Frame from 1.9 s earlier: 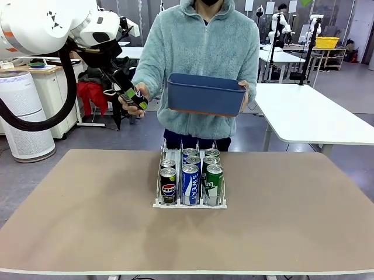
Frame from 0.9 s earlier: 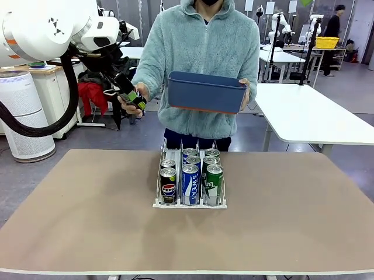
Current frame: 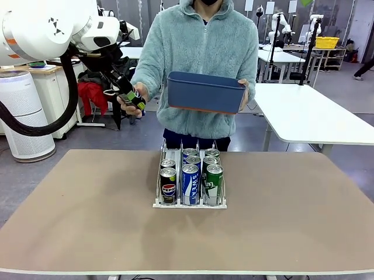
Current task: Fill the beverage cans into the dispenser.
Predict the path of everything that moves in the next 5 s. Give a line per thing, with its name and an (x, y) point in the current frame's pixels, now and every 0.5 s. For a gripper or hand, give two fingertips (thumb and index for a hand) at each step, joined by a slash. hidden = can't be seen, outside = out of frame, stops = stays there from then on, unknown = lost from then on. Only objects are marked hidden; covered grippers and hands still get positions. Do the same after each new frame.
black beverage can with barcode: (130, 97) (130, 97) (130, 97) (130, 98) (130, 98) (130, 98) (135, 103) (144, 120) (151, 138) (154, 142) (161, 149)
hand on the left: (135, 89)/(140, 113) (136, 89)/(140, 113) (136, 89)/(140, 113) (139, 84)/(127, 108) (143, 79)/(107, 104) (153, 82)/(138, 108) (167, 80)/(169, 105) (171, 79)/(171, 103) (174, 80)/(171, 104) (175, 80)/(171, 105) outside
robot's left gripper: (131, 98)/(123, 91) (132, 98)/(123, 91) (132, 98)/(123, 91) (132, 99)/(123, 91) (132, 99)/(123, 91) (132, 99)/(123, 91) (135, 100)/(126, 93) (151, 124)/(141, 115) (156, 141)/(146, 132) (155, 140)/(145, 132) (166, 150)/(153, 140)

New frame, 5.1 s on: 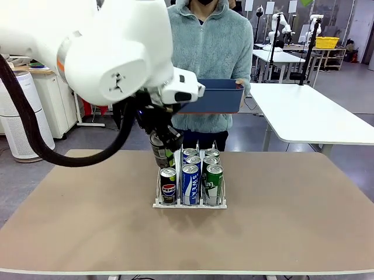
black beverage can with barcode: (162, 150) (168, 169) (169, 186) (166, 185) (163, 184) (164, 179) (168, 180) (169, 184) stops
black Pepsi can: (168, 186) (168, 186) (168, 186) (170, 184) (171, 183) (172, 177) stops
black Pepsi can: (168, 176) hidden hidden hidden (170, 173) (169, 169) hidden hidden hidden hidden hidden
robot's left gripper: (170, 155)/(156, 144) (175, 180)/(161, 169) (176, 189)/(164, 178) (174, 192)/(162, 181) (167, 188)/(155, 178) (169, 181)/(158, 172) (174, 183)/(163, 174) (174, 189)/(163, 181) (174, 190)/(162, 181) (176, 179)/(158, 166) (177, 172)/(156, 158)

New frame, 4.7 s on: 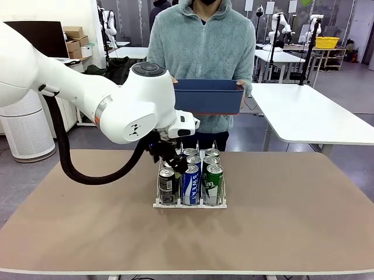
robot's left gripper: (177, 176)/(157, 162) (177, 175)/(156, 160) (177, 175)/(157, 161) (177, 175)/(157, 161) (177, 175)/(157, 161) (177, 175)/(157, 161) (174, 164)/(153, 151) (132, 115)/(109, 100) (123, 75)/(102, 64) (103, 44)/(92, 37) (106, 47)/(95, 39)

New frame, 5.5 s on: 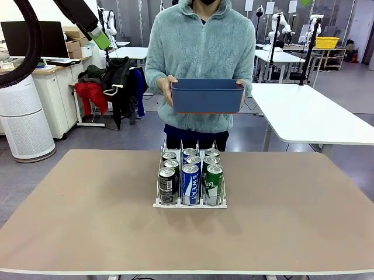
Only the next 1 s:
robot's left gripper: (105, 47)/(95, 39) (107, 35)/(97, 30) (107, 27)/(96, 22)

